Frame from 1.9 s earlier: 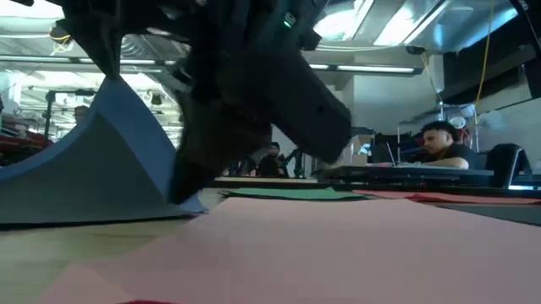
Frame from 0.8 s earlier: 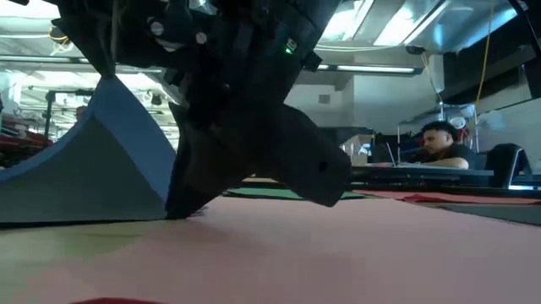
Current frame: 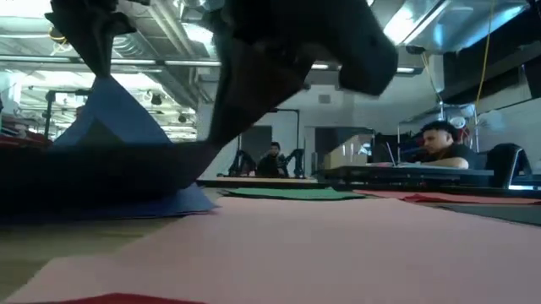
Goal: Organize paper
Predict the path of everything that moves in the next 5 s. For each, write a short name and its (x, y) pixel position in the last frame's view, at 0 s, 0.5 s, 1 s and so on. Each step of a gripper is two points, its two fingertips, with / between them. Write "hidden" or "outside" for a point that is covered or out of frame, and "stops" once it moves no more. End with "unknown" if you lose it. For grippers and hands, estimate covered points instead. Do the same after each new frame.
black paper sheet: (97, 173) (165, 179) (238, 183) (325, 208) (292, 213) (324, 230) (357, 246) (376, 239) (393, 226) (417, 214) (471, 207)
blue paper sheet: (101, 160) (95, 203) stops
left gripper: (101, 77)/(107, 77) (91, 69)/(101, 70) (77, 76)/(87, 78) (78, 73)/(87, 74) (87, 76)/(95, 74) (88, 90)/(95, 87) (89, 104)/(95, 100) stops
right gripper: (215, 149)/(209, 144) (314, 130)/(306, 126) (428, 100)/(420, 95) (512, 91)/(504, 87) outside outside (521, 218)/(511, 214) (521, 207)/(511, 202) (522, 193)/(512, 187) (522, 182)/(512, 176) outside

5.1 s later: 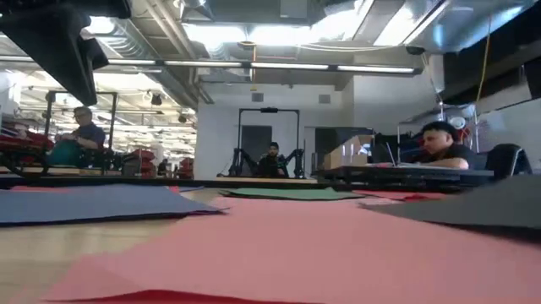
black paper sheet: (482, 205) (495, 209) (501, 211) stops
right gripper: outside outside outside outside outside (538, 187)/(526, 184) (534, 217)/(521, 213) (536, 226)/(523, 222) (529, 217)/(516, 212) (519, 205)/(507, 200) (512, 196)/(501, 191)

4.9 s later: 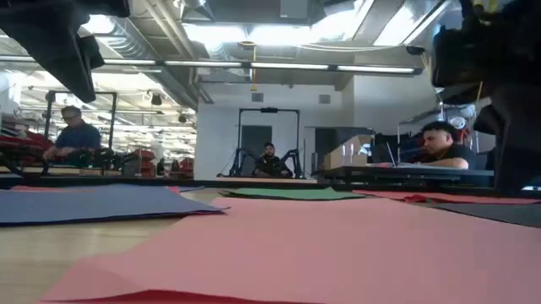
blue paper sheet: (95, 203) (95, 203) (95, 203) (95, 203) (95, 203) (95, 203) (95, 203) (95, 203) (95, 202) (110, 190) (118, 176)
pink paper stack: (313, 252) (313, 252) (313, 252) (312, 252) (311, 252) (311, 252) (305, 251) (294, 249) stops
left gripper: (88, 103)/(95, 100) (88, 103)/(95, 100) (88, 103)/(95, 100) (87, 103)/(94, 100) (75, 101)/(82, 97) (66, 98)/(74, 94) (67, 98)/(75, 94) (69, 99)/(77, 95) (69, 99)/(77, 95) outside outside
right gripper: (511, 195)/(499, 191) (520, 198)/(509, 194) (529, 201)/(518, 196) (535, 228)/(526, 224) (516, 203)/(508, 198) (385, 166)/(376, 160) (280, 177)/(270, 166) (235, 215)/(223, 197) (230, 211)/(222, 203) (223, 166)/(216, 160) (216, 126)/(210, 122)

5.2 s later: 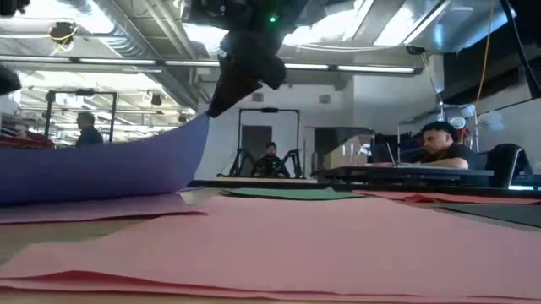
blue paper sheet: (110, 169) (120, 166) (126, 170) (113, 182) (113, 187) (121, 195) (123, 197) stops
pink paper sheet: (101, 208) (101, 206) (101, 206) (71, 216) (40, 217) stops
right gripper: (213, 117)/(208, 114) (216, 108)/(211, 105) (219, 108)/(215, 106) (235, 118)/(229, 115) (221, 114)/(216, 111) (218, 108)/(214, 105) (217, 130)/(213, 126) (214, 145)/(210, 141) (211, 155)/(207, 152) (226, 172)/(219, 168) (248, 197)/(234, 188)

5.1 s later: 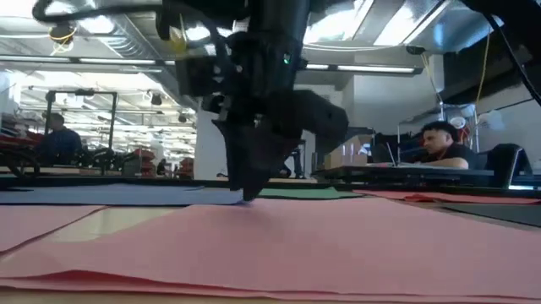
blue paper sheet: (127, 196) (120, 195) (118, 193) (123, 182) (125, 176) (126, 182) (119, 189) stops
pink paper sheet: (39, 218) (39, 218) (42, 216) (46, 215) (47, 215) stops
right gripper: (249, 202)/(234, 191) (243, 196)/(237, 193) (241, 183)/(236, 181) (224, 161)/(219, 159) (214, 152)/(210, 150) (218, 158)/(214, 156) (225, 164)/(220, 161) (239, 148)/(234, 144) (239, 114)/(233, 111) (261, 155)/(255, 150) (328, 155)/(322, 151)

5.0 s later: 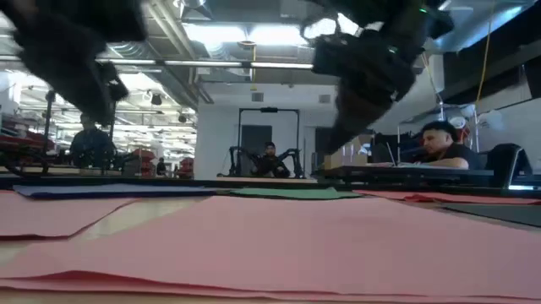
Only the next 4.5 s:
blue paper sheet: (117, 191) (117, 191) (115, 191) (109, 190) (107, 190) stops
left gripper: (103, 125)/(110, 122) (178, 150)/(183, 147) (201, 170)/(206, 167) (198, 186)/(203, 186) (198, 190)/(203, 189) (200, 190)/(205, 190) (202, 191)/(207, 190) (203, 184)/(208, 183) (207, 187)/(212, 187) (203, 191)/(209, 190)
right gripper: (328, 155)/(322, 151) (328, 160)/(321, 154) (323, 155)/(308, 140) stops

